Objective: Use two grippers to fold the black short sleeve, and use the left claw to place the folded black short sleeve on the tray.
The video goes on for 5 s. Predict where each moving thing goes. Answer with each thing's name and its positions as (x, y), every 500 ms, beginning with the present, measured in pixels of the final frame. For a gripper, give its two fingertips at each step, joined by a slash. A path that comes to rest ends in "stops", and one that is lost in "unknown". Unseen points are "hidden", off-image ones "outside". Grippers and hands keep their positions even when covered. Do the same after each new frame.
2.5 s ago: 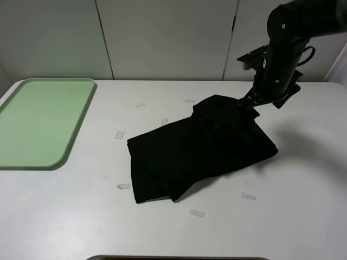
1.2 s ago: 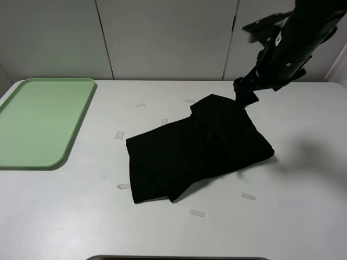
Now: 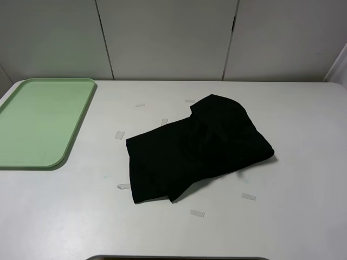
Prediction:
left gripper: outside outside outside outside outside outside outside (34, 146)/(0, 171) (106, 120)/(74, 142) (132, 133)/(102, 156) (141, 148)/(114, 170)

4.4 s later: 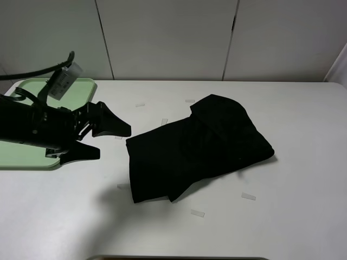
black short-sleeve shirt: (197, 146) (197, 146) (197, 146) (199, 146) (200, 146) (159, 147) (140, 145) (138, 139) (158, 134) (174, 135) (181, 138)
left gripper: (131, 131)/(100, 154) (139, 145)/(111, 167) (146, 147)/(120, 168) (153, 151)/(139, 164) (153, 157)/(150, 160) (109, 144)/(106, 148) (95, 126)/(92, 129) (109, 110)/(106, 112) (144, 101)/(141, 103) (172, 100)/(168, 103) (186, 117)/(183, 119)

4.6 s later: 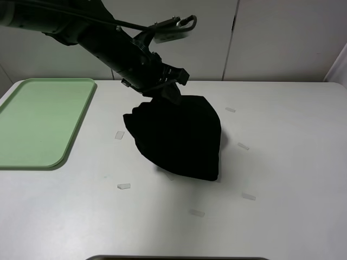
black short-sleeve shirt: (178, 135) (182, 139) (186, 143) (182, 138) stops
left gripper: (179, 101)/(176, 103) (189, 123)/(185, 125) (198, 145)/(195, 146) (201, 143)/(188, 145) (206, 118)/(184, 117) (190, 105)/(165, 102) (165, 98)/(141, 93) (164, 110)/(148, 107) (181, 115)/(162, 117) (193, 120)/(171, 122) (199, 124)/(174, 122)

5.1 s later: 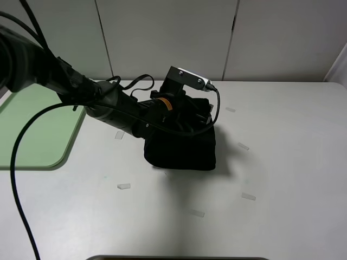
left gripper: (200, 125)/(175, 122) (203, 130)/(177, 125) (205, 134)/(179, 127) (204, 133)/(179, 125) (203, 133)/(178, 124) (205, 116)/(177, 110) (190, 86)/(163, 85) (152, 77)/(131, 82) (142, 107)/(112, 113) (141, 121)/(114, 129) (156, 130)/(130, 138)

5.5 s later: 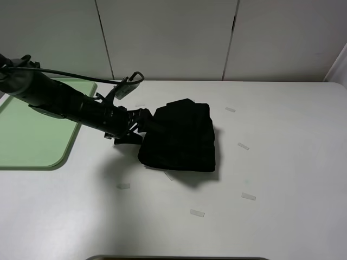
black short-sleeve shirt: (180, 138) (183, 138) (182, 135) (135, 124) (85, 115) (62, 114) (49, 114) (36, 115) stops
left gripper: (166, 130)/(142, 141) (172, 132)/(165, 138) (170, 134)/(167, 137) (127, 125)/(124, 128) (80, 119)/(76, 122) (57, 118)/(54, 121) (43, 119)/(39, 122) (30, 120)/(25, 123) outside outside outside

